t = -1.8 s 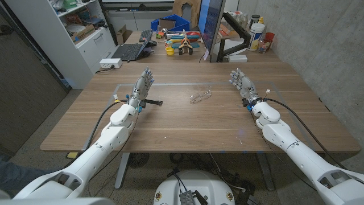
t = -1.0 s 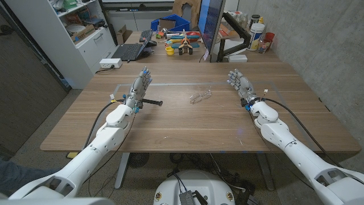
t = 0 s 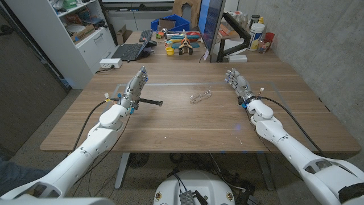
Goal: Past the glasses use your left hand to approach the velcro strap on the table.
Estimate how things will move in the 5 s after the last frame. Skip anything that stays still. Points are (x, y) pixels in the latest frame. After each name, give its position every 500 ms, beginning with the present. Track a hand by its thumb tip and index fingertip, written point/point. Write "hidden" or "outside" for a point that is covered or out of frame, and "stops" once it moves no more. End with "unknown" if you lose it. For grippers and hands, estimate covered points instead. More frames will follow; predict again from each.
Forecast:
left robot hand: (143, 67)/(146, 70) (142, 67)/(144, 70) (143, 68)/(144, 71) (142, 68)/(143, 71) (141, 69)/(141, 70) (141, 70)/(139, 70) (141, 71)/(138, 70) (141, 73)/(136, 71) (141, 75)/(135, 73) stops

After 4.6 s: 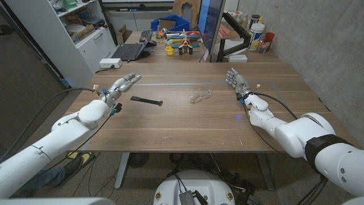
left robot hand: (142, 76)/(134, 73) (142, 77)/(134, 74) (143, 79)/(135, 75) (144, 81)/(136, 76) (145, 82)/(137, 77) (146, 83)/(138, 77) (147, 85)/(139, 78) (148, 86)/(139, 79) (149, 87)/(140, 80) stops
right robot hand: (233, 68)/(228, 71) (232, 70)/(227, 73) (231, 67)/(227, 70) (230, 64)/(226, 67) (231, 62)/(227, 65) stops

